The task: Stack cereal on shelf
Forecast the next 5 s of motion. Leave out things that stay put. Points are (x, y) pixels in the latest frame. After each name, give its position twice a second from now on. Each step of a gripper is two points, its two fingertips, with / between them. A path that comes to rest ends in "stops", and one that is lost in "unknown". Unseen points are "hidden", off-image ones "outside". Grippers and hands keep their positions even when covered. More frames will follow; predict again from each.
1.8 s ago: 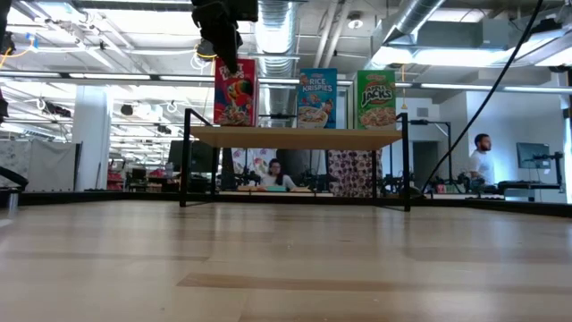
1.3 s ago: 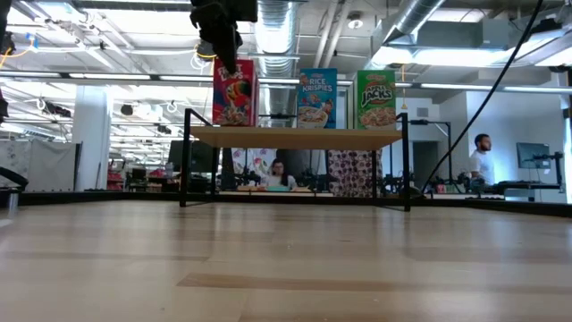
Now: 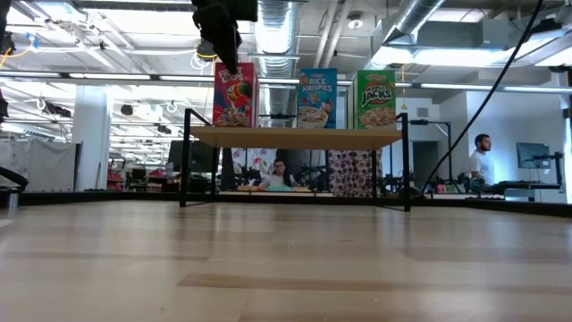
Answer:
robot's left gripper: (239, 67)/(236, 63) (235, 57)/(232, 53) (233, 42)/(228, 38) outside outside outside (206, 4)/outside outside outside (216, 8)/outside (212, 17)/(210, 2)
robot's right gripper: outside outside outside outside outside outside outside outside outside (332, 25)/(339, 32) (334, 51)/(340, 55)

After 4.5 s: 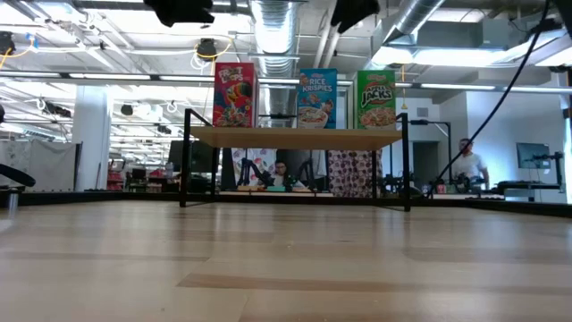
robot's right gripper: (332, 25)/(339, 32) (334, 51)/(340, 55) (339, 68)/(342, 71) (341, 69)/(344, 72) (343, 68)/(346, 69) (338, 75)/(342, 76) (337, 76)/(341, 74) (340, 80)/(345, 77) (338, 80)/(343, 78) (338, 79)/(344, 77) (335, 91)/(340, 87)

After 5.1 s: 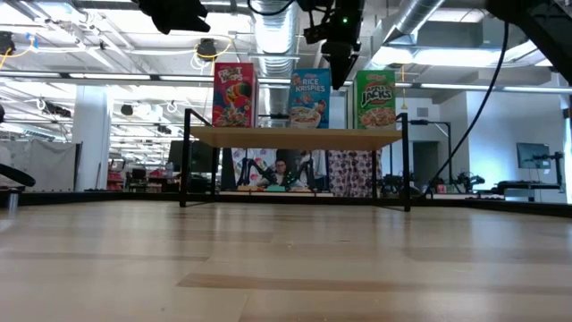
robot's right gripper: (336, 90)/(341, 85) (336, 81)/(340, 77) (333, 78)/(337, 74) (331, 78)/(335, 74) (333, 77)/(338, 72) (332, 83)/(339, 77) (331, 85)/(338, 81) (329, 85)/(337, 81) (329, 83)/(338, 79) (330, 83)/(339, 79) (330, 91)/(339, 88)

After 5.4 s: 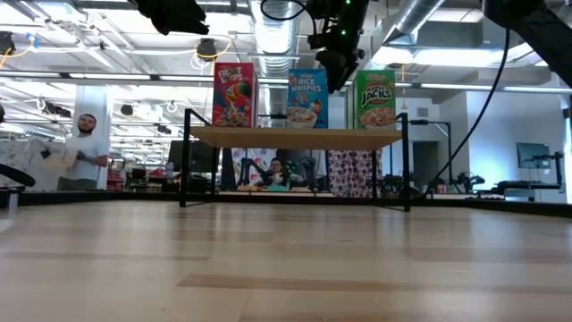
robot's left gripper: (210, 20)/(207, 7) (210, 20)/(208, 7) (209, 19)/(207, 6) (180, 12)/outside (166, 39)/(162, 24) (158, 47)/(152, 32) (160, 67)/(153, 53) (162, 74)/(155, 60) (162, 72)/(155, 57) (161, 75)/(152, 60) (166, 88)/(160, 76)
robot's right gripper: (331, 93)/(339, 89) (327, 91)/(334, 88) (332, 83)/(339, 79) (341, 45)/(350, 49) (349, 22)/(357, 31) (362, 34)/(366, 49) (375, 57)/(377, 73) (398, 72)/(396, 88) (418, 82)/(414, 98) (448, 62)/(430, 83) (457, 66)/(436, 88)

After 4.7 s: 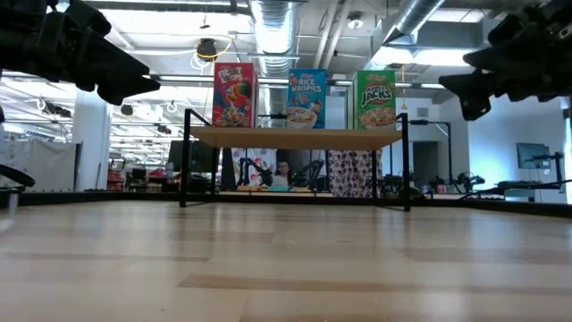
robot's left gripper: (161, 74)/(151, 60) (166, 85)/(161, 73) (163, 102)/(159, 94) stops
robot's right gripper: (458, 60)/(436, 83) (457, 70)/(436, 91) (462, 109)/(442, 125) stops

